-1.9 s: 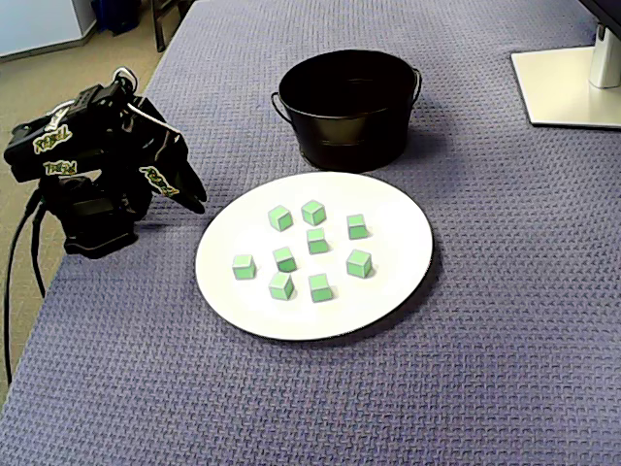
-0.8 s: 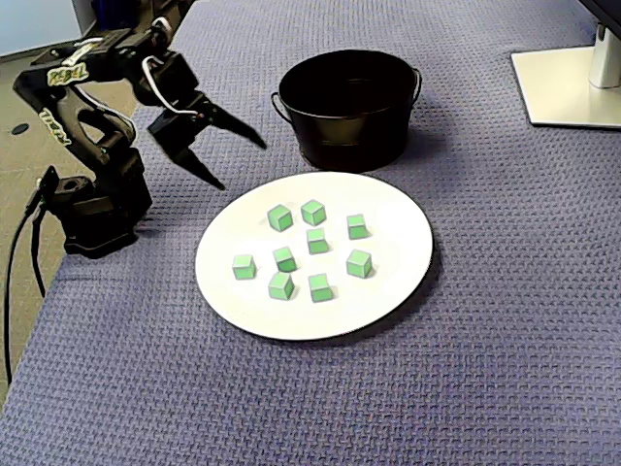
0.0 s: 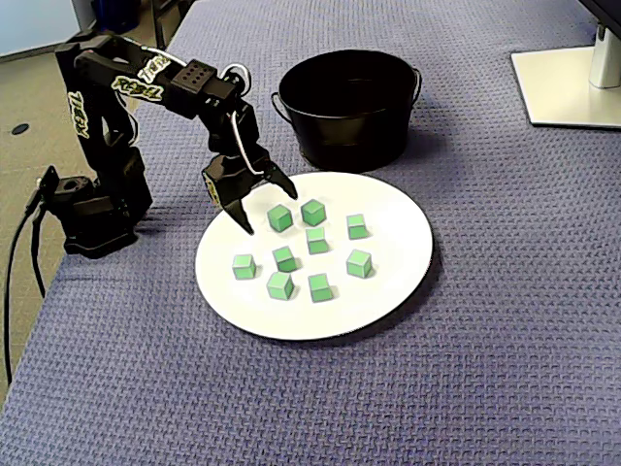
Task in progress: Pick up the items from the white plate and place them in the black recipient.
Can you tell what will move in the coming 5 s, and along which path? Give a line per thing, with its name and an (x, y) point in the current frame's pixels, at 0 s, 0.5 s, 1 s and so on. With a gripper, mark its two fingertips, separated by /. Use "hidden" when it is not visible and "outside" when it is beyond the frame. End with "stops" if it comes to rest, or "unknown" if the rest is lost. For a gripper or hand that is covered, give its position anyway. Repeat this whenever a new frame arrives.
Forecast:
green cube: (280, 217) (280, 217) (276, 196) (271, 175) (285, 157) (313, 140) (340, 123) (345, 119) stops
green cube: (313, 213) (313, 213) (313, 213) (313, 213) (313, 213) (313, 213) (313, 213) (313, 213) (313, 213) (313, 213) (310, 163)
gripper: (254, 237)/(290, 220) (272, 236)/(291, 225) (273, 236)/(280, 231) (269, 223)/(272, 221) (259, 38)/(260, 34) (336, 73)/(338, 69) (315, 98)/(347, 63) (270, 198)/(315, 173) (289, 239)/(328, 218) (303, 233)/(320, 222) (301, 208)/(304, 206)

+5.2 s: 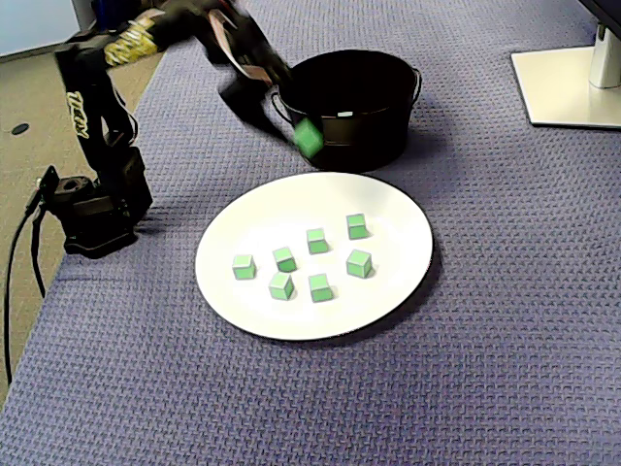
green cube: (308, 138) (333, 57) (349, 111) hidden hidden hidden hidden hidden hidden hidden hidden
green cube: (244, 267) (244, 267) (244, 267) (244, 267) (244, 267) (244, 268) (243, 262) (266, 156) (320, 60) (363, 95) (372, 116)
gripper: (304, 140)/(307, 137) (334, 30)/(336, 27) (311, 93)/(324, 69) (220, 191)/(234, 164) (231, 272)/(248, 237) (242, 296)/(255, 269) (243, 289)/(244, 286) (248, 165)/(251, 163) (337, 49)/(339, 46) (346, 98)/(366, 69) (282, 183)/(330, 161)

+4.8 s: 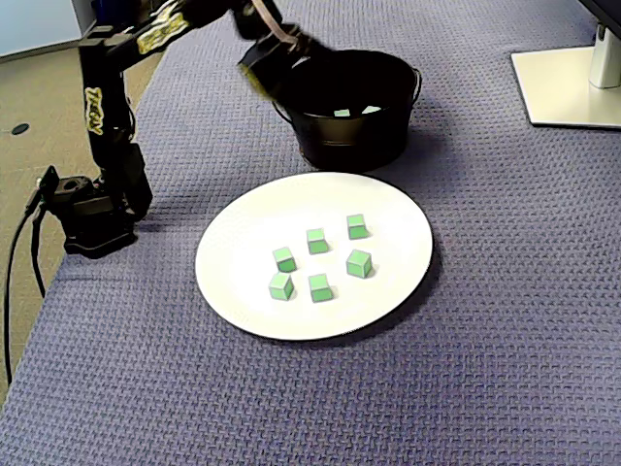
green cube: (284, 259) (284, 259) (284, 259) (282, 260) (278, 261) (283, 237) (305, 175) (327, 112) (341, 75) hidden hidden
gripper: (315, 126)/(353, 96) (247, 226)/(297, 214) (246, 269)/(291, 259) (255, 284)/(295, 275) (264, 282)/(282, 278) (255, 268)/(259, 268) (262, 56)/(265, 53) (349, 55)/(349, 53) (333, 71)/(338, 49) (238, 171)/(261, 145) (234, 272)/(266, 239)

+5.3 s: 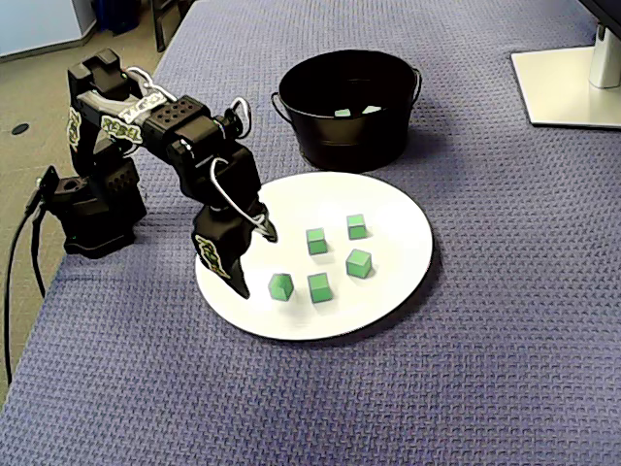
green cube: (280, 286) (280, 286) (281, 286) (262, 270) (305, 121) (347, 16) (371, 59) hidden hidden hidden hidden
gripper: (251, 301)/(281, 268) (273, 323)/(299, 289) (284, 311)/(289, 304) (262, 290)/(264, 287) (290, 128)/(293, 125) (366, 14)/(367, 10) (370, 84)/(377, 71) (309, 138)/(314, 112) (316, 215)/(322, 185) (315, 241)/(322, 208) (320, 259)/(327, 228)

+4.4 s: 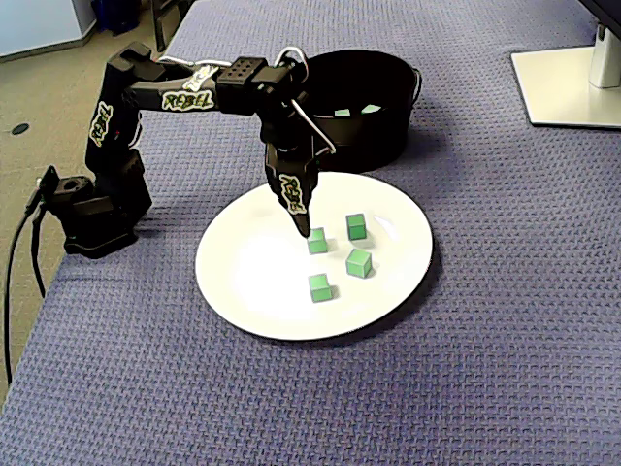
green cube: (356, 226) (356, 226) (356, 226) (356, 226) (356, 226) (356, 226) (356, 226) (356, 226) (356, 226) (354, 226) (335, 176)
gripper: (315, 236)/(322, 203) (319, 255)/(326, 224) (325, 265)/(328, 254) (317, 245)/(319, 243) (333, 29)/(335, 26) (365, 60)/(366, 57) (356, 74)/(385, 40) (315, 149)/(368, 131) (319, 226)/(376, 223) (336, 235)/(368, 230) (339, 230)/(342, 229)

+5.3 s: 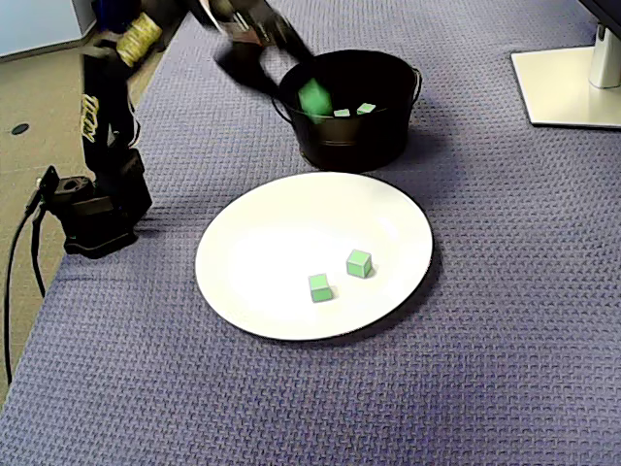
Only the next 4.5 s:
green cube: (314, 100) hidden (343, 80) hidden hidden hidden hidden hidden hidden hidden
green cube: (320, 287) (320, 287) (320, 287) (320, 287) (320, 287) (320, 287) (320, 287) (320, 287) (318, 294) (304, 261)
gripper: (312, 117)/(315, 114) outside (354, 99)/(353, 97) (307, 77)/(304, 57) (276, 234)/(292, 204) (307, 301)/(328, 263) (315, 323)/(330, 296) (327, 322)/(339, 302) (326, 318)/(334, 305) (313, 307)/(315, 304)

